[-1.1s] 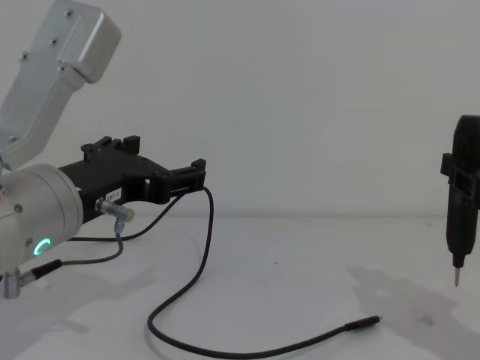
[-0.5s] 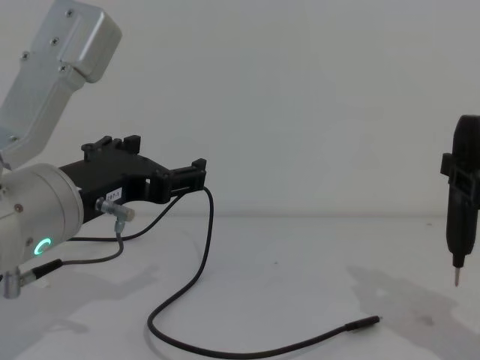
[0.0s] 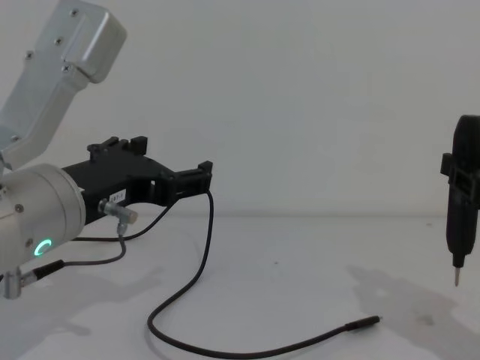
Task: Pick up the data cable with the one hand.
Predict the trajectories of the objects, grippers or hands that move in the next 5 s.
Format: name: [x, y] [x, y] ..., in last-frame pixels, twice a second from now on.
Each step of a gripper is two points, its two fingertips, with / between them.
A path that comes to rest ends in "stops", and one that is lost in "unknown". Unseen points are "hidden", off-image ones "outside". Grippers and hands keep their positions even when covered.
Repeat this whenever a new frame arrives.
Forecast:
black data cable: [192, 283] [192, 283] [192, 283] [192, 283] [192, 283] [192, 283] [192, 283] [192, 283] [192, 282] [189, 279] [183, 273]
left gripper: [208, 166]/[141, 142] [238, 187]/[177, 153] [274, 227]/[221, 178] [302, 292]/[262, 228] [311, 323]/[272, 257] [317, 340]/[276, 274] [315, 346]/[275, 281] [314, 351]/[273, 287] [312, 353]/[274, 295] [302, 342]/[280, 307] [289, 328]/[284, 317]

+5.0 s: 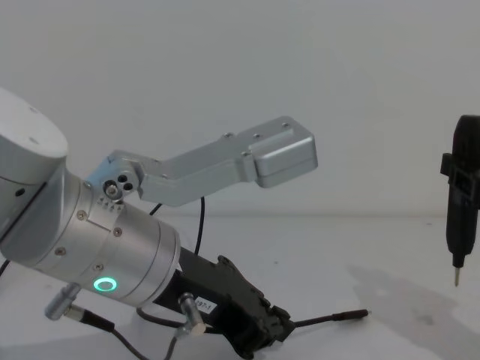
black data cable: [183, 273] [183, 273] [185, 266] [185, 247] [186, 231] [186, 224] stops
black test pen: [463, 193] [463, 193] [457, 158] [447, 127] [437, 100] [428, 97] [425, 96] [421, 82] [418, 70] [420, 72] [422, 77]
left gripper: [289, 328]/[284, 317] [289, 328]/[284, 317] [293, 311]/[287, 301] [291, 262]/[286, 252] [289, 220]/[285, 211] [289, 208]/[285, 198] [289, 204]/[285, 194] stops
right gripper: [454, 175]/[445, 164] [454, 174]/[445, 163] [449, 139]/[440, 129] [442, 103]/[432, 94] [434, 73]/[424, 64] [425, 70]/[415, 62] [422, 69]/[413, 62] [419, 54]/[409, 49] [418, 39]/[408, 33] [421, 40]/[411, 35] [422, 45]/[413, 39]

